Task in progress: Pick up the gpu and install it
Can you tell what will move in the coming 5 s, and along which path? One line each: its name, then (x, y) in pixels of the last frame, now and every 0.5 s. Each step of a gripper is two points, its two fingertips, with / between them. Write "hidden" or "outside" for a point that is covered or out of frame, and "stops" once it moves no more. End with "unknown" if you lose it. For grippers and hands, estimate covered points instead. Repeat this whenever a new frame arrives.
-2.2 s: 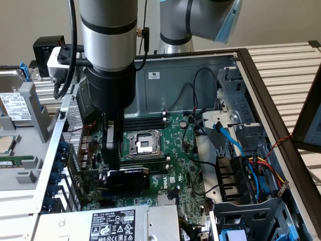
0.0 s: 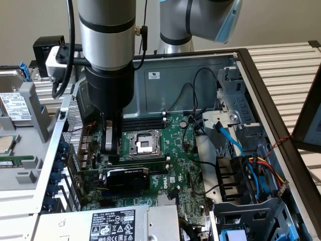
gripper: (119, 167)/(119, 168) (119, 168)/(119, 168) (118, 169)/(118, 169) (115, 172)/(115, 172) (117, 175)/(116, 175) (118, 177)/(118, 178) (118, 180)/(118, 180) (118, 180)/(118, 180) (116, 172)/(116, 172) (122, 171)/(122, 171) (127, 172)/(127, 172)

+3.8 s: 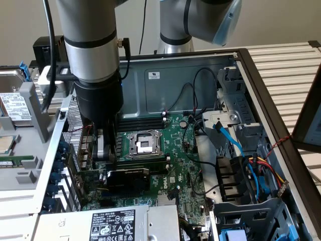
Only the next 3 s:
gripper: (117, 174)/(117, 175) (119, 171)/(119, 172) (126, 171)/(126, 172) (128, 174)/(128, 174) (130, 176)/(130, 177) (130, 179)/(130, 179) (130, 180)/(130, 180)

